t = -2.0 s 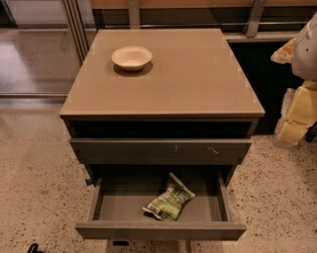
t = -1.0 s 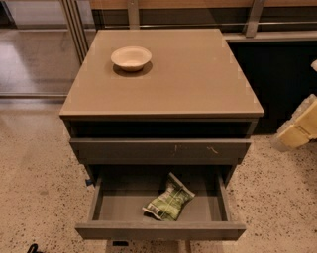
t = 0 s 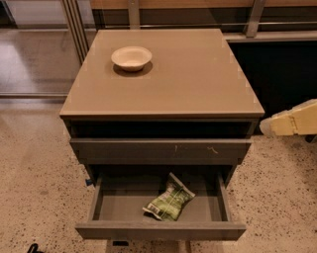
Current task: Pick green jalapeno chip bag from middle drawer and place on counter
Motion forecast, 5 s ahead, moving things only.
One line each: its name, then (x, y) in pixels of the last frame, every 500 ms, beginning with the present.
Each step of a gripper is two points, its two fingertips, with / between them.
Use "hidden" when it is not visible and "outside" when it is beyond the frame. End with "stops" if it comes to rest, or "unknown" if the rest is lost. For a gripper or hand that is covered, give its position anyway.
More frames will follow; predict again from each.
robot gripper: (262, 128)/(277, 119) (257, 132)/(272, 122) (236, 147)/(249, 137) (216, 160)/(227, 152) (208, 168)/(216, 161) (198, 173)/(206, 167) (188, 178)/(196, 172) (180, 182)/(188, 176) (178, 183)/(186, 177) (165, 181)/(172, 178) (162, 180)/(169, 179)

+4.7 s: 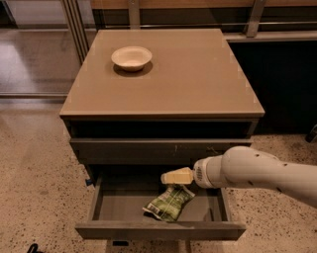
robot gripper: (162, 179)/(168, 178) (162, 180)/(169, 179) (162, 182)/(170, 180) (163, 183)/(171, 182) (160, 188)/(170, 186) (154, 193)/(169, 192) (148, 198)/(169, 199) (146, 200)/(174, 202) (147, 200)/(177, 204) stops

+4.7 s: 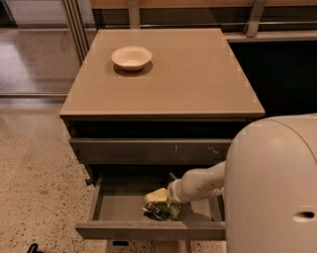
green jalapeno chip bag: (169, 200) (169, 200) (169, 200) (169, 200) (166, 199) (167, 199) (166, 199) (164, 198) (165, 198) (160, 194) (155, 191)
robot gripper: (146, 199)/(177, 204) (148, 200)/(179, 204) (151, 201)/(181, 205) (156, 201)/(180, 205) (164, 200)/(174, 203) (166, 199)/(173, 202) (166, 200)/(171, 202) (164, 201)/(170, 203) (165, 201)/(170, 203) (160, 197)/(165, 199) (155, 193)/(160, 195)

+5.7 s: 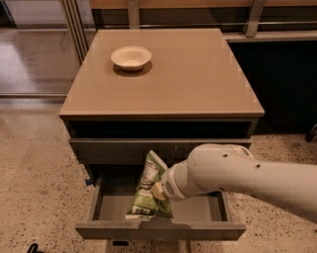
green jalapeno chip bag: (153, 188) (150, 180) (145, 165) (148, 158) (158, 138) (166, 109) (174, 80) (173, 76) (172, 64) (172, 56) (173, 54)
robot gripper: (153, 191)/(158, 193) (149, 183)/(155, 185) (143, 169)/(150, 172) (146, 163)/(153, 165) (156, 143)/(162, 146) (162, 112)/(169, 114) (169, 81)/(175, 83) (168, 76)/(174, 79) (166, 66)/(173, 68) (165, 57)/(172, 60) (167, 56)/(173, 58)

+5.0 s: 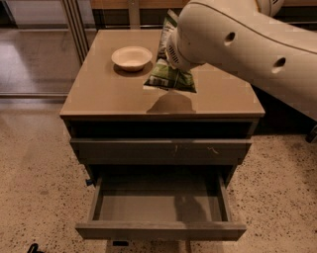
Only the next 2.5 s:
green jalapeno chip bag: (173, 54) (176, 62) (175, 70) (175, 70) (178, 79) (182, 88)
robot gripper: (167, 56)/(173, 58) (171, 62)/(177, 65) (170, 69)/(177, 71) (170, 69)/(177, 71) (164, 75)/(187, 75) (158, 81)/(197, 79)

